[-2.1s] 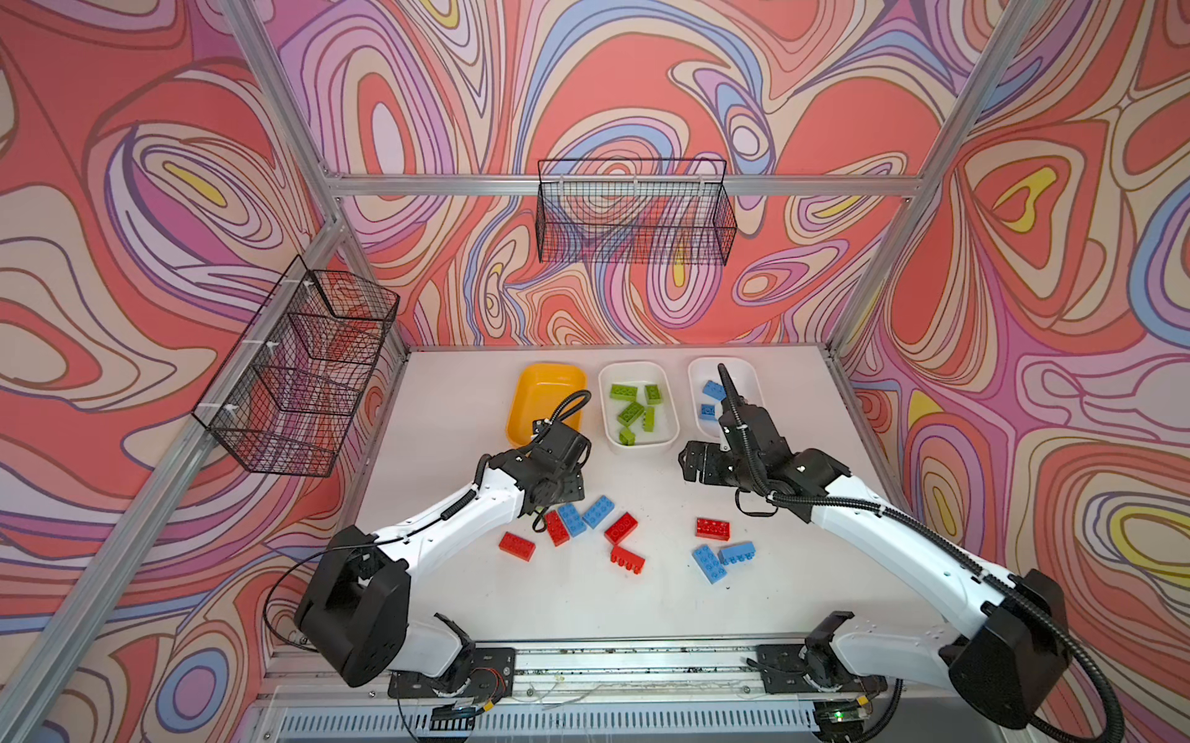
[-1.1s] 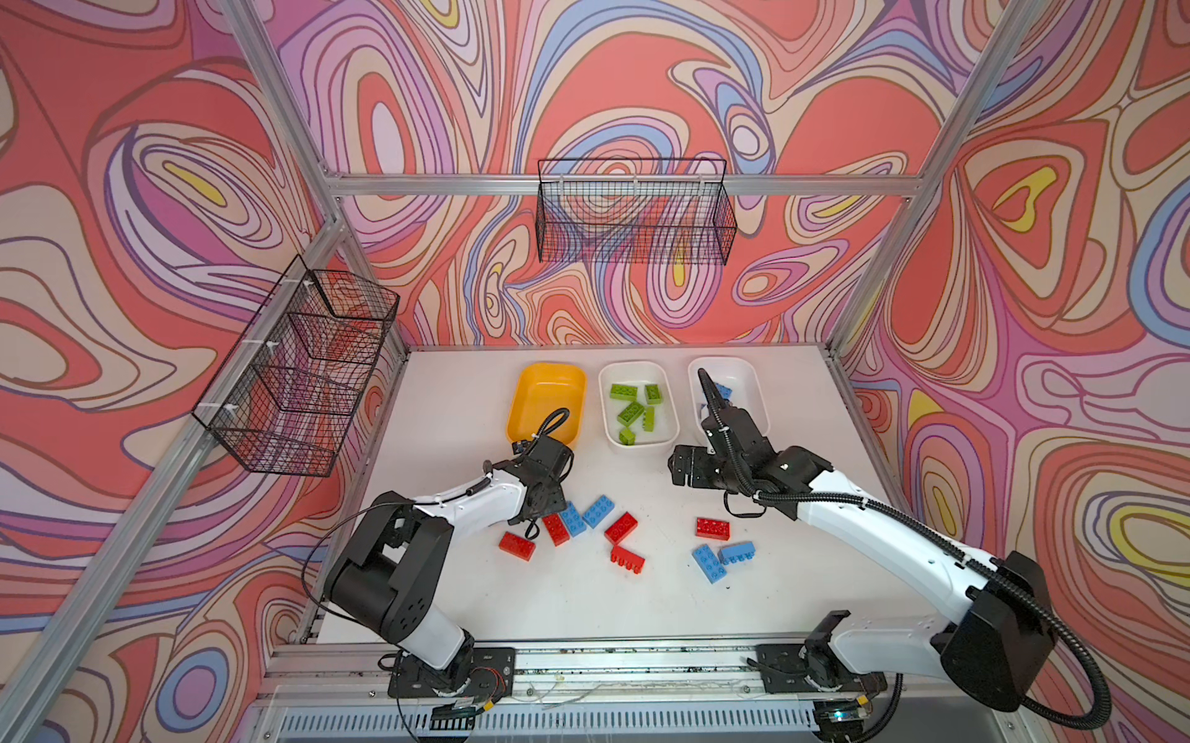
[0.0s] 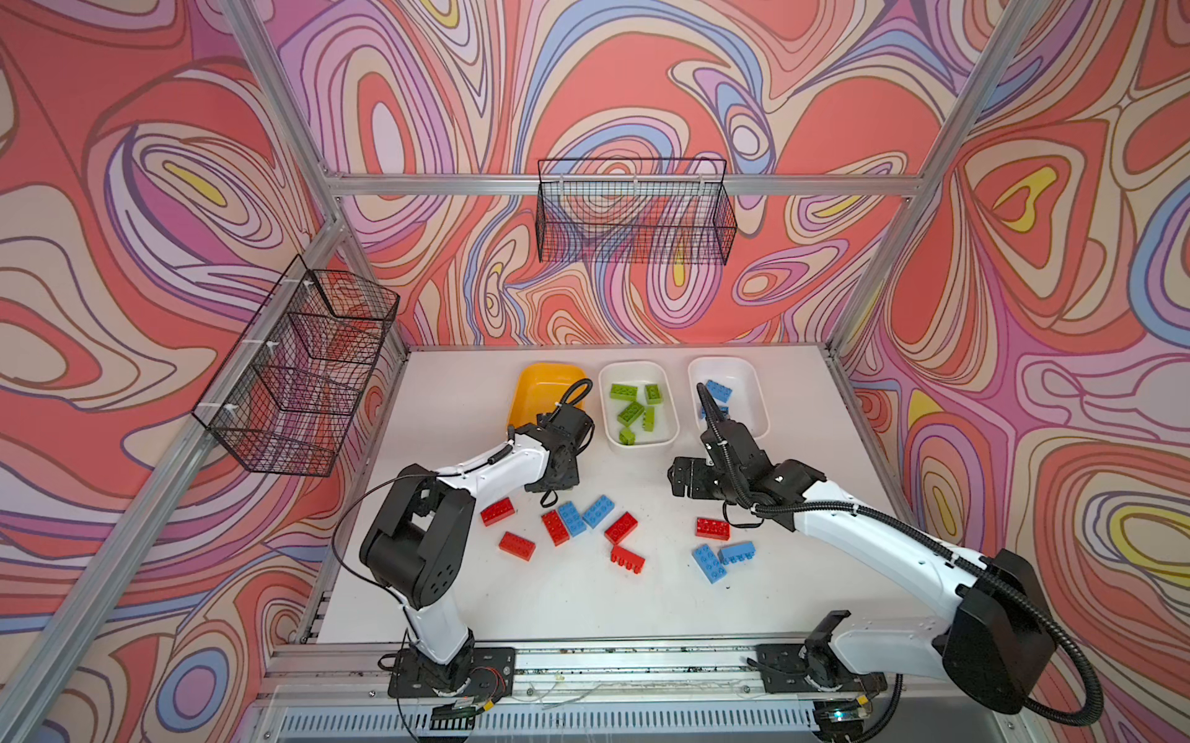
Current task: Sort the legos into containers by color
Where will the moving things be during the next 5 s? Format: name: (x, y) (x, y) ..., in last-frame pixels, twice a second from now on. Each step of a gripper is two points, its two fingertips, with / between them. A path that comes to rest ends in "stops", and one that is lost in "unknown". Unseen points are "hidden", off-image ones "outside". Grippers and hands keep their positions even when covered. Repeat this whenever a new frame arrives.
robot's left gripper: (543, 481)/(558, 479) (545, 482)/(564, 481) (545, 486)/(567, 486) (550, 479)/(570, 480) (595, 415)/(614, 415) (614, 397)/(647, 397) (598, 407)/(640, 410) (504, 482)/(553, 474) (470, 530)/(517, 511) (470, 531)/(506, 512) (475, 527)/(507, 512)
robot's right gripper: (669, 473)/(712, 476) (676, 472)/(718, 474) (684, 471)/(728, 476) (687, 470)/(731, 475) (693, 470)/(737, 475) (709, 467)/(756, 474) (706, 465)/(753, 472) (689, 462)/(733, 468) (685, 474)/(727, 479) (683, 475)/(726, 481) (674, 471)/(717, 476)

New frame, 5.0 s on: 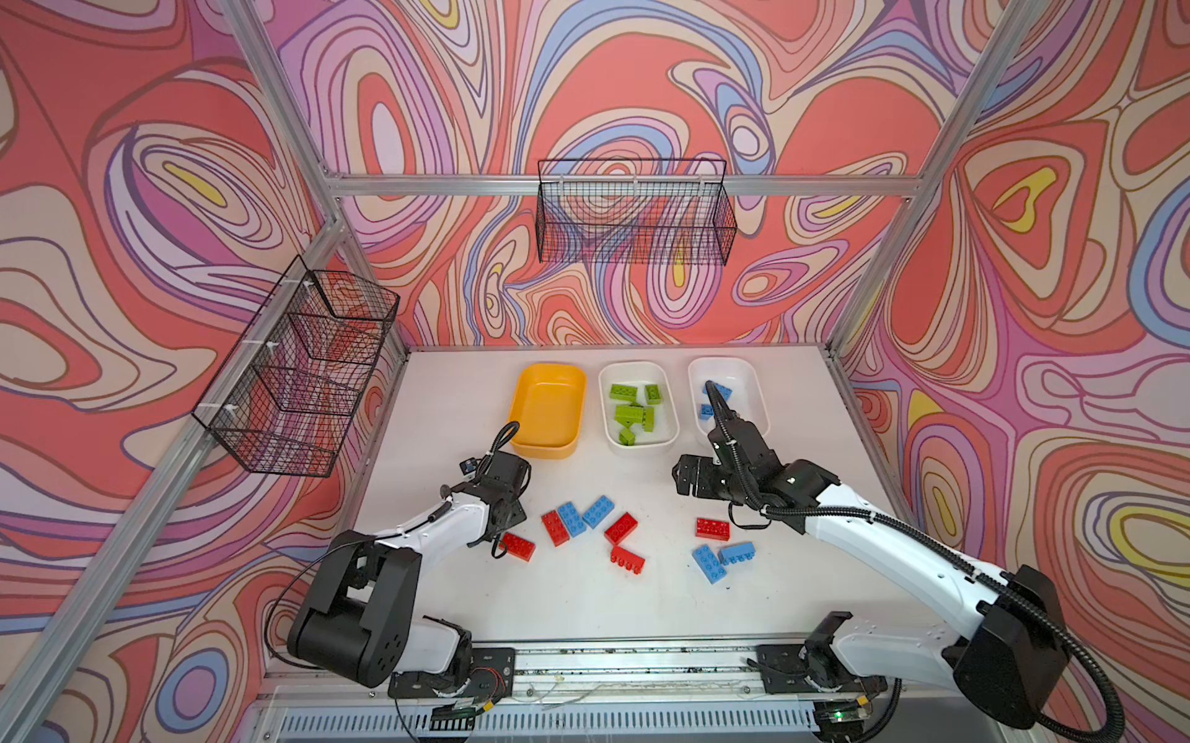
robot's left gripper: (475, 527)/(507, 512) (485, 516)/(514, 503) (498, 506)/(516, 497) (503, 475)/(521, 468) (542, 397)/(558, 392) (542, 407)/(574, 399) (517, 464)/(555, 453) (490, 554)/(527, 535) (503, 557)/(534, 540) (517, 542)/(534, 535) (515, 547)/(524, 545)
robot's right gripper: (674, 471)/(717, 476) (684, 475)/(726, 480) (681, 478)/(724, 483) (672, 457)/(715, 462) (668, 448)/(711, 453) (672, 450)/(717, 456) (668, 451)/(712, 456) (669, 467)/(711, 470) stops

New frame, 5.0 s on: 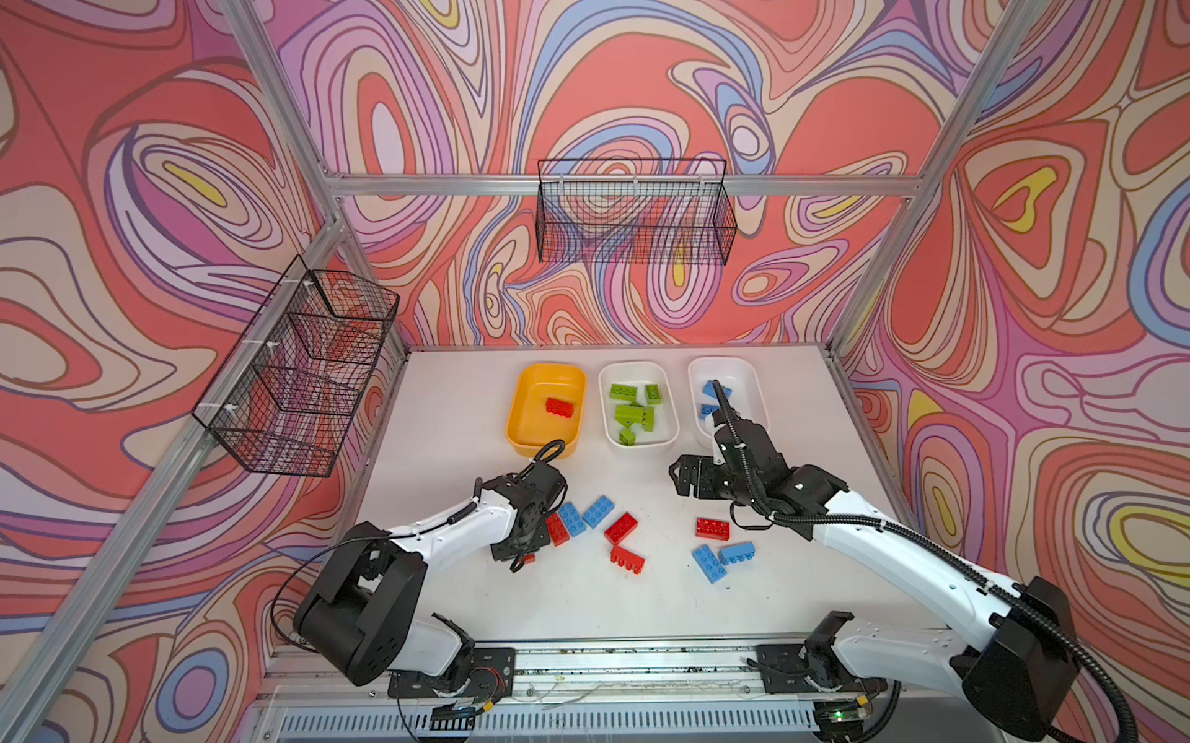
red lego brick: (521, 550) hidden (543, 420) (543, 422) hidden (543, 422) stops
red lego brick: (712, 529) (712, 529) (712, 529) (712, 529) (712, 529) (712, 529) hidden hidden (629, 439) (575, 405) (535, 405)
robot's left gripper: (515, 547)/(524, 545) (525, 484)/(533, 483) (537, 411)/(545, 411) (527, 405)/(554, 403) (538, 442)/(583, 439) (529, 503)/(576, 503) (522, 511)/(569, 510) (522, 515)/(569, 513) (515, 516)/(563, 512) (494, 525)/(544, 517) (496, 520)/(546, 512)
robot's right gripper: (671, 470)/(712, 472) (672, 468)/(714, 470) (671, 460)/(713, 463) (663, 454)/(706, 457) (680, 486)/(724, 491) (692, 517)/(735, 524) (697, 523)/(724, 528) (684, 513)/(710, 517) (619, 425)/(643, 429) (566, 396)/(587, 395) (530, 400)/(550, 398)

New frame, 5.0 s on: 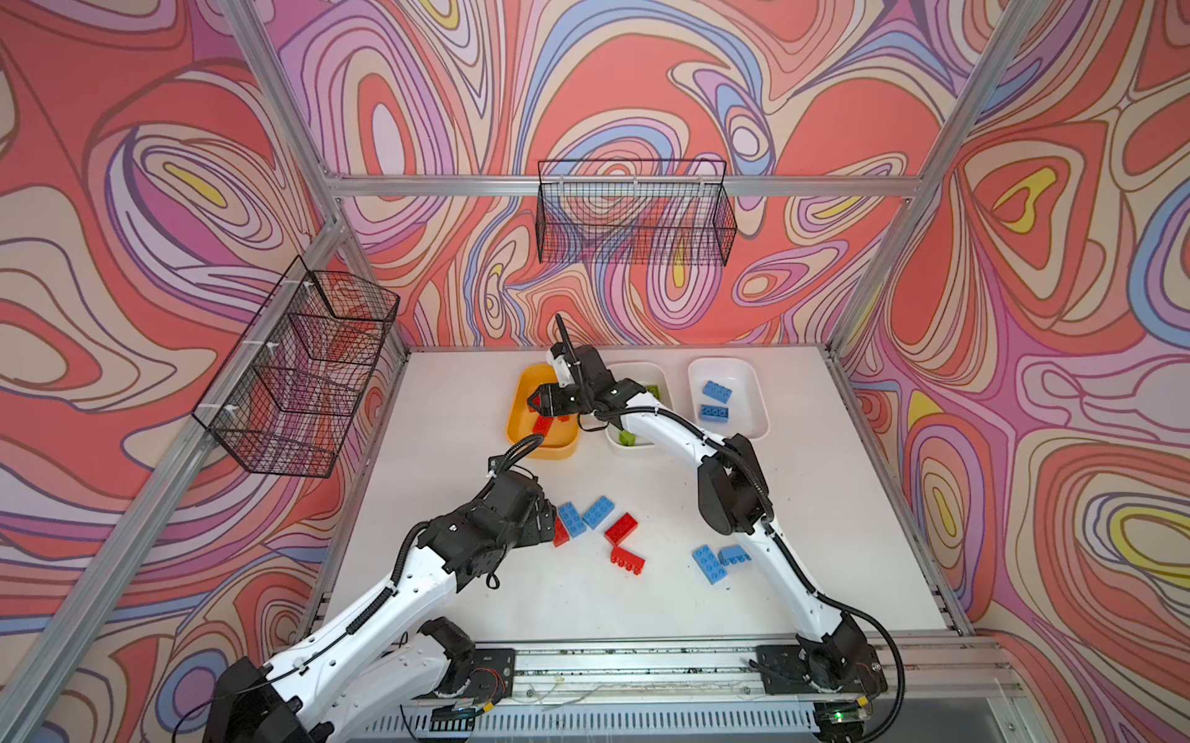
red lego brick: (535, 403) (524, 425) stops
robot's left gripper: (495, 520)/(545, 513) (496, 521)/(546, 513) (505, 543)/(551, 534) (510, 554)/(555, 547) (518, 547)/(561, 540) (523, 533)/(566, 529) (507, 532)/(547, 524) (517, 529)/(542, 524) (529, 522)/(536, 521) (532, 488)/(539, 487) (534, 409)/(540, 408)
robot's right gripper: (530, 399)/(550, 396) (531, 389)/(564, 385) (589, 421)/(626, 415) (621, 431)/(660, 425) (633, 438)/(673, 432) (641, 444)/(683, 438) (649, 446)/(691, 441) (653, 449)/(695, 443) (658, 454)/(700, 448) stops

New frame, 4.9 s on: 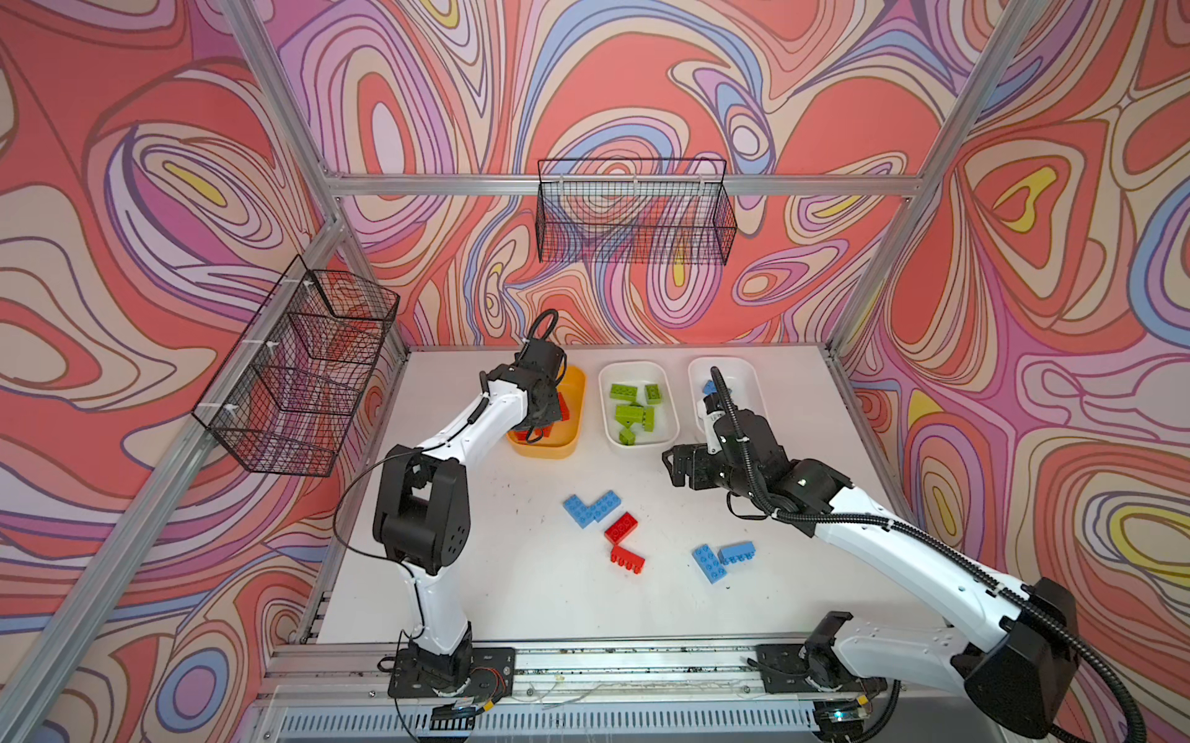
red lego brick: (621, 528) (621, 528) (621, 528) (621, 528) hidden hidden hidden hidden hidden hidden (547, 399)
robot's left gripper: (533, 417)/(540, 416) (525, 400)/(551, 394) (553, 446)/(584, 445) (607, 506)/(633, 521) (611, 523)/(634, 538) (616, 527)/(628, 534) (615, 513)/(623, 518) (598, 452)/(605, 454) (539, 391)/(548, 390) (520, 400)/(548, 398) (506, 464)/(551, 457)
robot's right gripper: (664, 456)/(707, 452) (669, 458)/(712, 455) (673, 471)/(716, 469) (700, 484)/(744, 487) (715, 489)/(760, 494) (716, 495)/(761, 499) (715, 495)/(761, 499) (706, 483)/(752, 487) (687, 475)/(731, 477) (673, 466)/(717, 467) (648, 504)/(679, 498)

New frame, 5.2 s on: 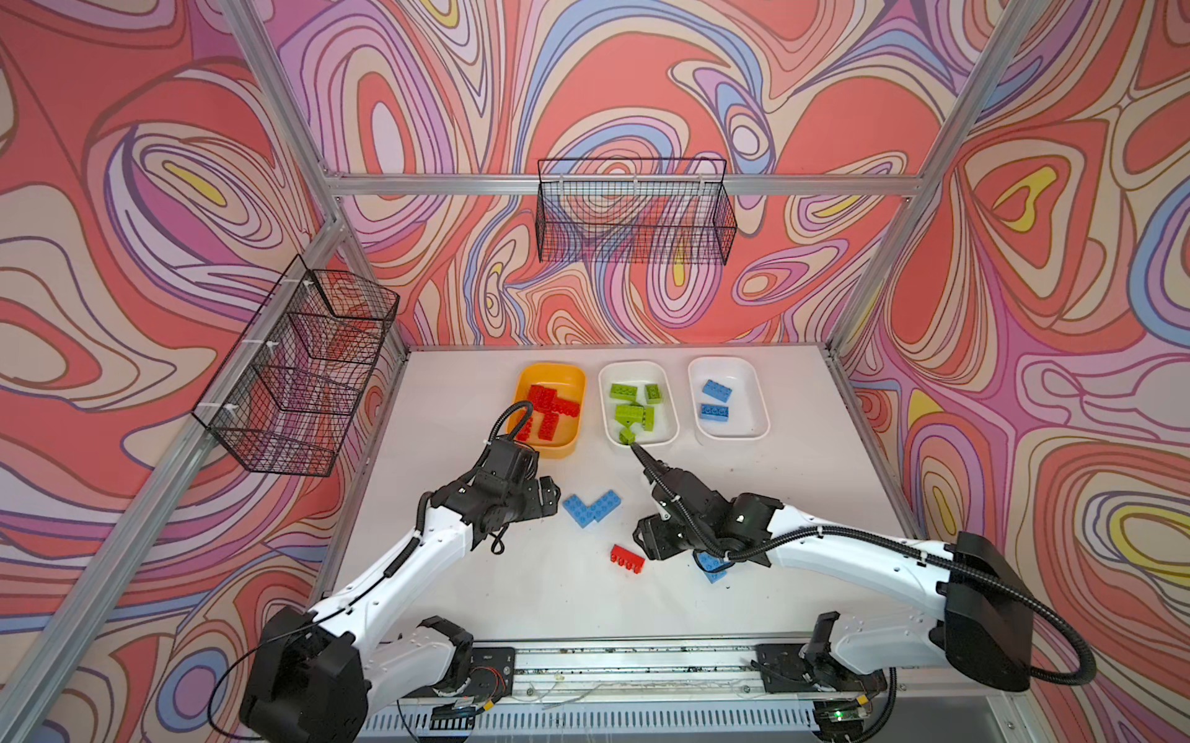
red lego brick: (627, 559) (627, 558) (619, 542) (581, 471) (552, 411) stops
robot's left gripper: (502, 503)/(549, 495) (490, 527)/(537, 514) (491, 530)/(537, 516) (492, 532)/(538, 518) (496, 530)/(542, 518) (503, 518)/(549, 505) (533, 508)/(579, 503) (567, 515)/(614, 520) (565, 518)/(611, 525) (566, 510)/(613, 519) (565, 507)/(611, 518)
robot's right gripper: (634, 538)/(659, 528) (619, 561)/(639, 551) (621, 558)/(628, 554) (571, 463)/(579, 460) (541, 407)/(553, 403) (545, 392)/(572, 384) (641, 453)/(675, 446) (707, 517)/(745, 523) (729, 530)/(765, 548) (726, 542)/(755, 562) (729, 544)/(744, 554)

